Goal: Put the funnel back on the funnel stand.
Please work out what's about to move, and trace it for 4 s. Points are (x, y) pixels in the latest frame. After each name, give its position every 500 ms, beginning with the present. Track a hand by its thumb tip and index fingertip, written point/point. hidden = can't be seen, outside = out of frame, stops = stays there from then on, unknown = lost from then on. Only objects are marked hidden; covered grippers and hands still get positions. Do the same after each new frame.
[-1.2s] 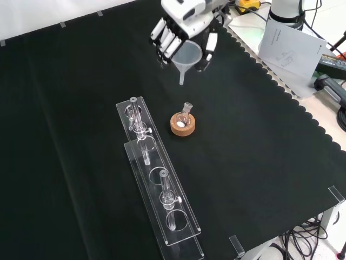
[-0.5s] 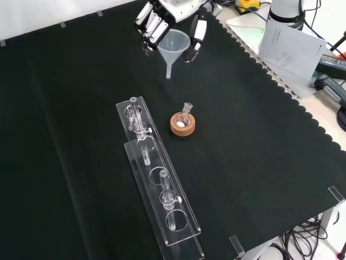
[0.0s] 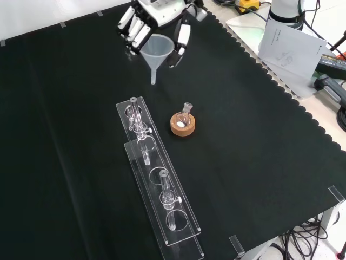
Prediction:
translucent plastic funnel: (156, 53) (146, 62) (139, 71) (136, 78) (134, 86) (132, 93) (131, 102) stops
white five-fingered robot hand: (171, 65)/(132, 58) (161, 74)/(122, 68) (154, 82)/(115, 78) (151, 89)/(113, 86) (149, 96)/(110, 94) (152, 100)/(108, 100) (158, 103)/(105, 105) (166, 95)/(109, 95) (179, 71)/(121, 64)

